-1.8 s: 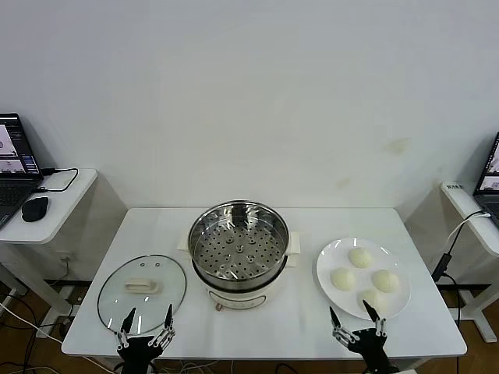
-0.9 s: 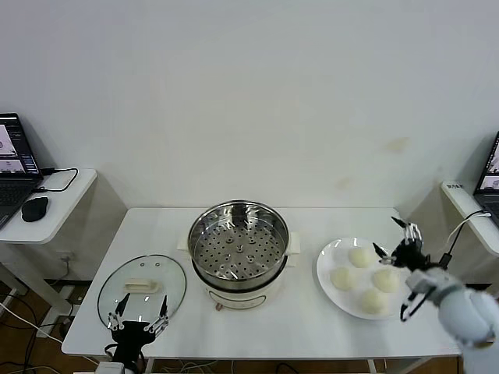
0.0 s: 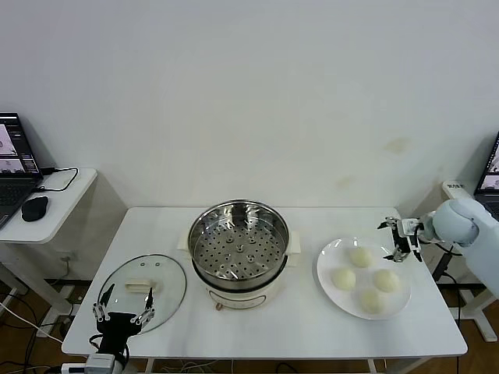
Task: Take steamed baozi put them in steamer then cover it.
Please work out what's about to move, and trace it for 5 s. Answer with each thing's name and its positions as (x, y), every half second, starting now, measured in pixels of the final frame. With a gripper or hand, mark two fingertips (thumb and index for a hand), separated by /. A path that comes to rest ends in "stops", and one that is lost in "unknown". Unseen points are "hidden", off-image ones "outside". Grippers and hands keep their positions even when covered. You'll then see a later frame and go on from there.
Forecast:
white baozi: (360, 257) (360, 257) (360, 257) (360, 257) (360, 257) (357, 232) (325, 204) (268, 194) (239, 212) (238, 220) (238, 224)
robot's left gripper: (113, 284)/(151, 288) (109, 285)/(147, 289) (108, 286)/(146, 290) (108, 287)/(146, 291) (107, 287)/(145, 291) (108, 283)/(146, 287) (103, 279)/(142, 283) (93, 276)/(132, 279) (88, 277)/(128, 279) stops
robot's right gripper: (382, 236)/(387, 263) (372, 242)/(378, 268) (363, 244)/(368, 269) (362, 248)/(366, 269) (363, 250)/(366, 267) (360, 224)/(365, 242) (314, 177)/(321, 196) (243, 191)/(256, 208) (230, 210)/(246, 221) (230, 218)/(248, 226) (230, 210)/(255, 223)

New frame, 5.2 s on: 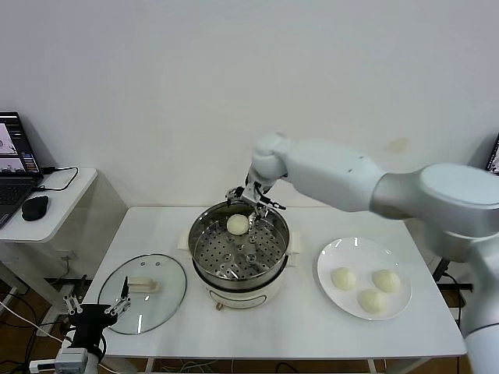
white baozi: (343, 278) (343, 278) (343, 278) (343, 278) (343, 278) (342, 277) (345, 257) (330, 226) (270, 216) (228, 231) (217, 240)
robot's left gripper: (85, 275)/(126, 277) (89, 270)/(129, 274) (81, 269)/(123, 272) (74, 274)/(116, 276) (74, 276)/(116, 278) (75, 277)/(117, 279) (75, 274)/(117, 276) (76, 270)/(118, 272) (70, 266)/(114, 268) stops
robot's right gripper: (237, 199)/(260, 218) (309, 200)/(324, 228) (346, 238)/(356, 267) (351, 257)/(359, 284) (344, 265)/(351, 292) (340, 268)/(345, 289) (349, 253)/(353, 272) (320, 207)/(324, 229) (251, 207)/(253, 229) (217, 230)/(218, 250) (214, 228)/(215, 255)

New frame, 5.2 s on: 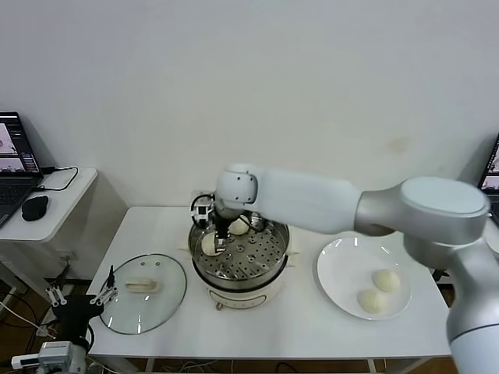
white baozi: (372, 301) (372, 301) (372, 301) (372, 301) (372, 300) (372, 299) (371, 287) (323, 253) (275, 219) (257, 228) (246, 247)
robot's left gripper: (68, 265)/(112, 266) (74, 265)/(117, 267) (83, 269)/(125, 271) (88, 271)/(130, 273) (87, 274)/(128, 276) (89, 274)/(130, 276) (88, 272)/(129, 274) (84, 269)/(126, 271) (73, 267)/(117, 268) (67, 268)/(112, 268) (65, 270)/(110, 269)
robot's right gripper: (222, 219)/(223, 247) (296, 210)/(304, 239) (361, 245)/(372, 275) (377, 279)/(388, 309) (374, 288)/(384, 316) (369, 290)/(375, 312) (370, 273)/(375, 293) (343, 212)/(348, 233) (268, 200)/(278, 221) (234, 242)/(251, 256) (227, 260)/(248, 271)

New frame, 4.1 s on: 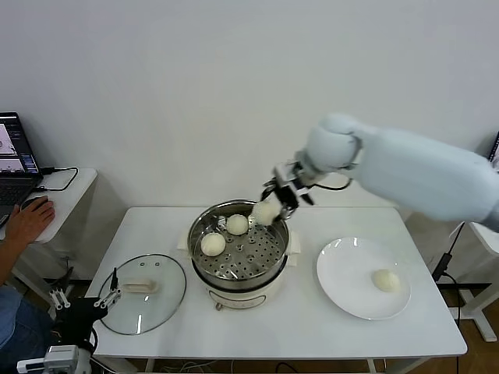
white baozi: (266, 213) (255, 232) (244, 251) (235, 266) stops
white baozi: (385, 280) (385, 280) (385, 280) (385, 280) (385, 280) (385, 280) (385, 280) (385, 280) (385, 280) (381, 263) (365, 233)
robot's left gripper: (71, 267)/(115, 268) (66, 268)/(111, 268) (66, 270)/(110, 269) (67, 267)/(111, 267) (69, 264)/(114, 265) (79, 262)/(122, 264) (77, 266)/(121, 269) (77, 269)/(120, 270) (77, 269)/(120, 271) (75, 268)/(119, 270) (80, 262)/(123, 265)
robot's right gripper: (256, 208)/(268, 228) (231, 247)/(249, 261) (226, 261)/(247, 272) (229, 239)/(257, 256) (299, 212)/(317, 240) (368, 235)/(378, 265) (393, 260)/(401, 288) (387, 267)/(394, 294) (386, 271)/(391, 291) (387, 262)/(391, 278) (368, 218)/(372, 236)

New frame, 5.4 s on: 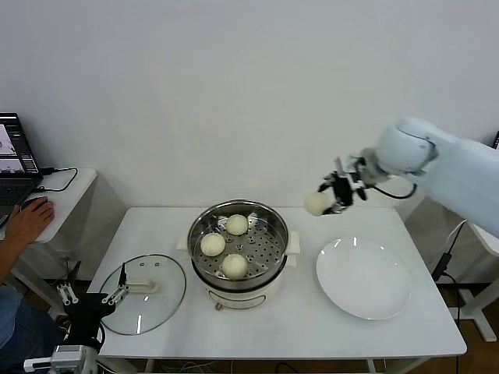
white baozi: (317, 203) (291, 219) (264, 235) (258, 240) stops
human hand: (17, 206)/(47, 198) (17, 205)/(47, 198) (17, 205)/(47, 197) (17, 205)/(47, 197) (17, 205)/(47, 198) (17, 206)/(47, 198) (13, 196)/(26, 190) outside outside outside outside
robot's left gripper: (79, 261)/(123, 263) (75, 262)/(120, 263) (75, 263)/(120, 264) (76, 262)/(121, 263) (82, 260)/(126, 262) (88, 264)/(131, 267) (94, 267)/(134, 271) (97, 275)/(120, 290) (121, 285)/(127, 303) (134, 274)/(136, 292) (139, 261)/(142, 278)
robot's right gripper: (316, 195)/(320, 215) (274, 215)/(275, 234) (264, 229)/(264, 246) (263, 222)/(262, 248) (281, 210)/(277, 240) (309, 194)/(292, 221) (359, 222)/(330, 234) (395, 260)/(363, 264) (403, 275)/(370, 276) (407, 284)/(373, 284) (408, 289)/(374, 289)

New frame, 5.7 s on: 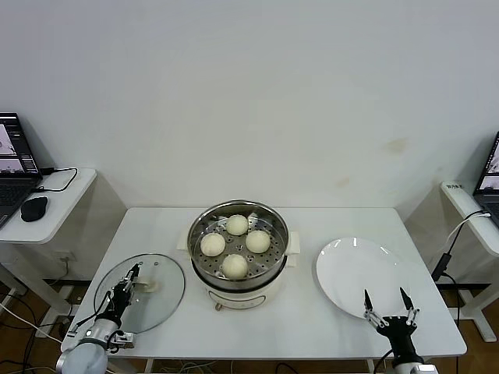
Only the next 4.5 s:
glass lid with cream handle: (140, 293) (117, 276) (117, 257) (160, 239) (202, 235) (218, 237) (235, 239) (239, 240) stops
robot's left gripper: (139, 264)/(140, 269) (124, 254)/(125, 256) (97, 224)/(99, 226) (150, 205)/(151, 207) (205, 200)/(205, 203) (229, 201)/(229, 203) (236, 206)/(236, 209) (239, 208)/(239, 210) (233, 204)/(235, 217) (210, 216)/(226, 240)
robot's right gripper: (404, 290)/(371, 291) (398, 288)/(364, 289) (392, 287)/(359, 290) (381, 289)/(349, 292) (373, 288)/(341, 292) (372, 288)/(340, 292) (371, 289)/(339, 293) stops

